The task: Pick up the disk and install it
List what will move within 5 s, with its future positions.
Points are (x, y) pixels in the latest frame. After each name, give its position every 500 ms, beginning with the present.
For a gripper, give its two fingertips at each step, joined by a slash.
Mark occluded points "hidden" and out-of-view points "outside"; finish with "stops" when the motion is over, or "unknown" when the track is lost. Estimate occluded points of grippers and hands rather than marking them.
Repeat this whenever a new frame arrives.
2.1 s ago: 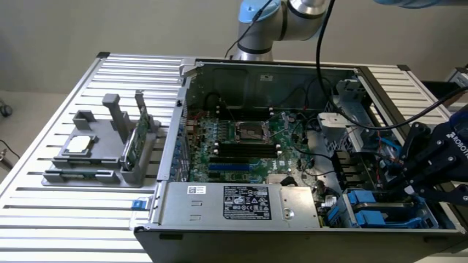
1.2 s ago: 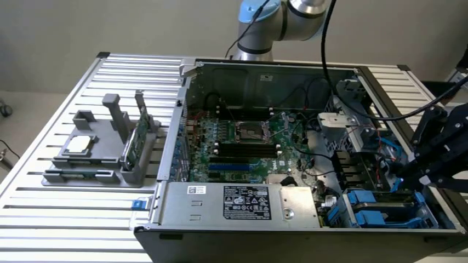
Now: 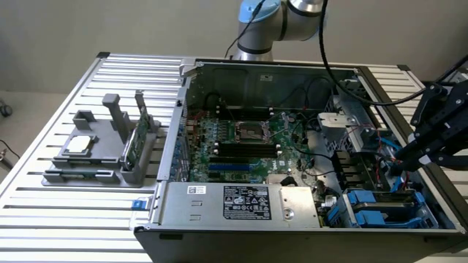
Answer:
black Robotiq gripper: (389, 164)/(393, 174) (388, 164)/(392, 174) (386, 163)/(391, 174) (385, 163)/(390, 174) (384, 162)/(389, 174) (383, 163)/(388, 174) (383, 163)/(388, 175) (382, 164)/(387, 175) (380, 164)/(385, 176) (379, 166)/(384, 178) (379, 169)/(384, 181)

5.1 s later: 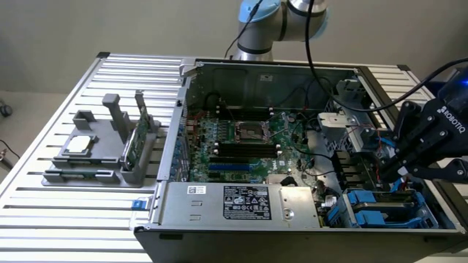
black Robotiq gripper: (379, 169)/(384, 181) (380, 173)/(385, 185) (380, 176)/(385, 188) (381, 180)/(386, 191) stops

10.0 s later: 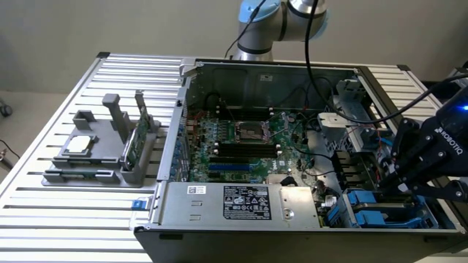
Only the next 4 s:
black Robotiq gripper: (379, 183)/(384, 195) (379, 185)/(384, 197) (379, 187)/(384, 198) (379, 187)/(384, 199) (379, 186)/(384, 198) (380, 183)/(385, 195) (381, 179)/(387, 191) (383, 175)/(388, 188) (384, 172)/(389, 184)

